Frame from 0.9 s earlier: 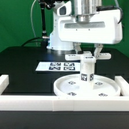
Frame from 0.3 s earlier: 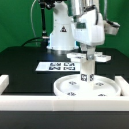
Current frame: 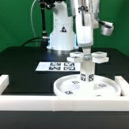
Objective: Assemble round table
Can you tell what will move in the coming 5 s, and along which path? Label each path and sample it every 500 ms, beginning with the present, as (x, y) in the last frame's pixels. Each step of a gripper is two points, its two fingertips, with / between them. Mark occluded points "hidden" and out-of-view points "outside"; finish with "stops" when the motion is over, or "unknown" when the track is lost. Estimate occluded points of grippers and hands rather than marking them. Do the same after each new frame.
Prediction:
gripper: (88, 57)/(88, 60) (90, 57)/(86, 60) (92, 46)/(87, 48) (91, 46)/(97, 49) (89, 47)/(105, 48) (83, 48)/(106, 47) (82, 49)/(106, 45) (83, 50)/(100, 46) (85, 50)/(96, 46) (84, 55)/(91, 50) (84, 59)/(90, 53)

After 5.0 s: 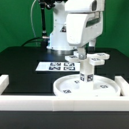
gripper: (84, 59)/(90, 53) (84, 58)/(89, 55) (84, 58)/(89, 55) (81, 58)/(92, 55) (81, 57)/(95, 56) (81, 57)/(96, 56) (82, 56)/(95, 57) (84, 56)/(93, 57) (87, 56)/(90, 57) (87, 53)/(91, 54) (88, 46)/(93, 46)

